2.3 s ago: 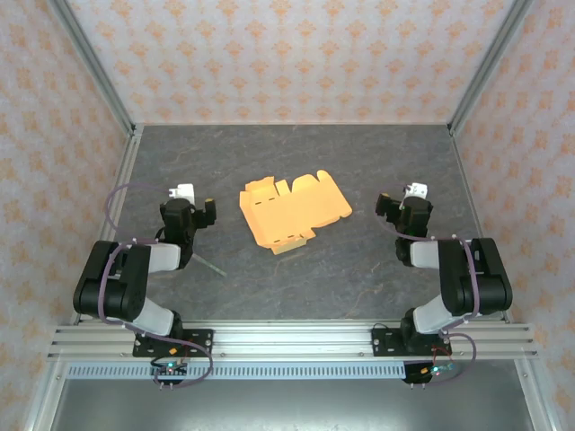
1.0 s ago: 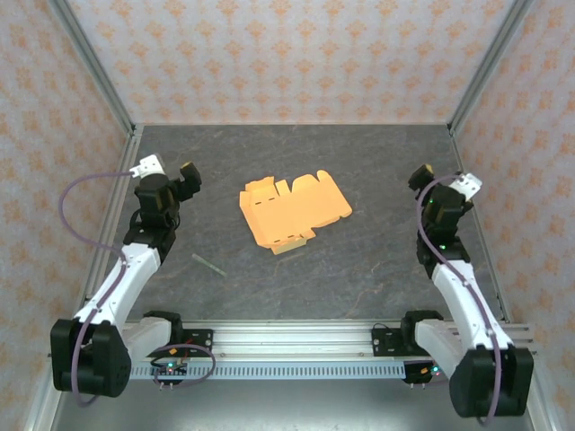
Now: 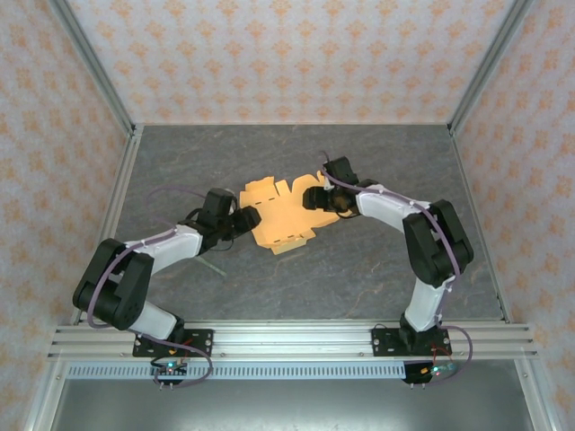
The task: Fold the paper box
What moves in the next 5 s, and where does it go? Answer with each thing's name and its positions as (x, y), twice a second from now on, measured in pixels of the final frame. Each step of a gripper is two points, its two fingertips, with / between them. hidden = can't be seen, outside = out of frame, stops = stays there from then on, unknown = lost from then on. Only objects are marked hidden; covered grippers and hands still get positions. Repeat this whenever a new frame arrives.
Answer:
yellow paper box: (292, 209) (292, 209) (296, 211) (293, 217) (290, 222) (289, 225) (288, 226) (286, 226) (284, 224) (284, 219) (286, 212)
robot's left gripper: (242, 225)/(257, 217) (250, 222)/(256, 219) (255, 219)/(255, 219) (256, 183)/(256, 183) (265, 191)/(265, 191) (270, 188)/(270, 188) (270, 187)/(270, 187) (269, 184)/(269, 184) (270, 181)/(270, 181) (271, 179)/(271, 179) (254, 161)/(265, 170)
robot's right gripper: (308, 201)/(326, 203) (308, 203)/(327, 204) (310, 202)/(329, 202) (324, 179)/(343, 179) (316, 192)/(334, 191) (304, 190)/(319, 181) (299, 198)/(308, 192) (302, 195)/(303, 195) (301, 191)/(302, 191) (301, 190)/(301, 190) (314, 187)/(314, 187)

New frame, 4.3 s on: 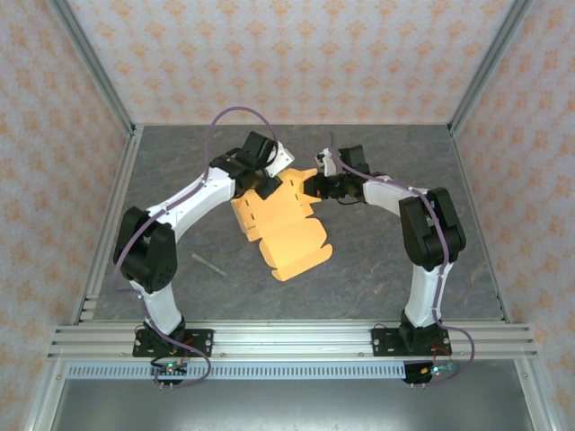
yellow paper box: (283, 222) (285, 215) (288, 207) (290, 204) (291, 206) (291, 196) (286, 207) stops
robot's left gripper: (271, 179)/(271, 179) (269, 177)/(273, 181) (226, 165)/(248, 169) (248, 191)/(265, 192) (264, 183)/(264, 183) (253, 171)/(254, 171) stops
robot's right gripper: (301, 189)/(301, 189) (304, 192)/(304, 192) (320, 187)/(321, 187) (321, 186)/(321, 186) (323, 186)/(323, 186) (326, 182)/(344, 174) (314, 180)/(325, 164) (309, 178)/(313, 171) (308, 179)/(310, 176) (307, 181)/(307, 181) (309, 177)/(309, 177)

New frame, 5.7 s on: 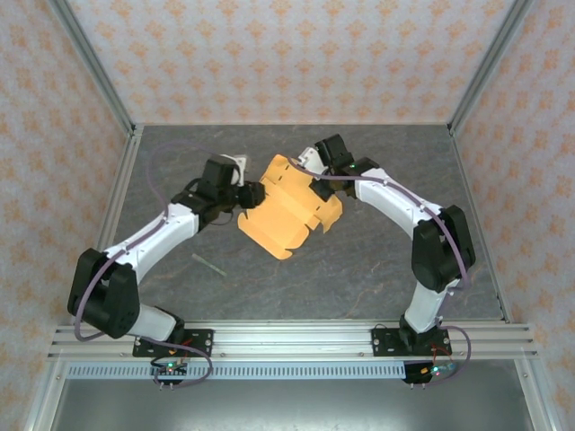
yellow paper box: (287, 207) (289, 210) (290, 211) (290, 207) (287, 207) (284, 208) (283, 209) (289, 210) (294, 215) (300, 201) (304, 199)
robot's left gripper: (252, 191)/(262, 191) (289, 205)/(292, 204) (293, 201)/(294, 200) (291, 208)/(291, 208) (291, 209)/(291, 209) (291, 208)/(291, 208) (290, 208)/(291, 208) (273, 216)/(279, 213) (266, 226)/(271, 223) (254, 206)/(259, 204) (264, 192)/(275, 192)
robot's right gripper: (320, 181)/(320, 181) (325, 191)/(325, 191) (324, 191)/(324, 191) (323, 190)/(323, 190) (316, 191)/(316, 191) (300, 192)/(300, 192) (306, 189)/(306, 189) (315, 184)/(315, 184) (316, 180)/(316, 180) (318, 169)/(318, 169) (323, 168)/(323, 168)

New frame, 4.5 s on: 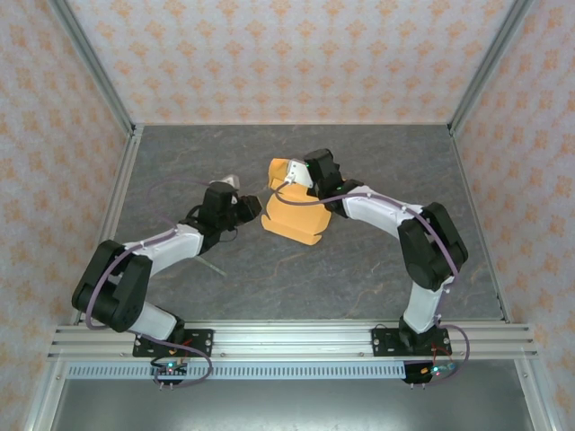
robot's left gripper: (253, 206)/(259, 203) (265, 193)/(276, 192) (283, 186)/(295, 191) (271, 181)/(285, 186) (282, 185)/(289, 188) (291, 188)/(298, 190) (294, 187)/(301, 190) (280, 189)/(289, 192) (279, 164)/(289, 167) (287, 157)/(297, 160) (297, 161)/(304, 163)
robot's right gripper: (318, 169)/(318, 169) (323, 167)/(323, 167) (329, 171)/(329, 171) stops

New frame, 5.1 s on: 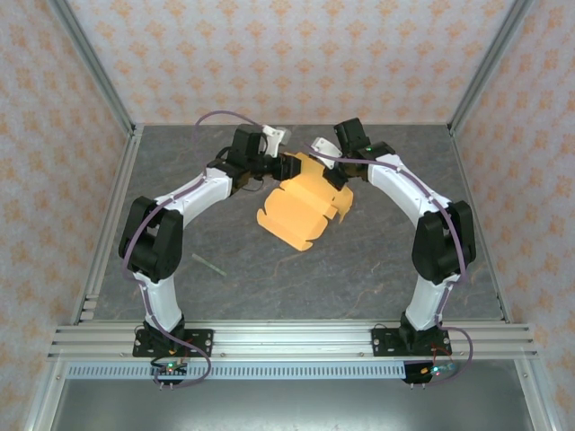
yellow paper box: (304, 198) (312, 202) (312, 205) (315, 199) (318, 196) stops
robot's left gripper: (295, 163)/(302, 165) (252, 167)/(265, 168) (250, 173)/(262, 177) (266, 177)/(275, 183) (276, 178)/(284, 185) (273, 180)/(279, 192) (281, 169)/(283, 185) (286, 182)/(286, 194) (291, 182)/(291, 193) (291, 178)/(293, 186) (293, 177)/(295, 185)

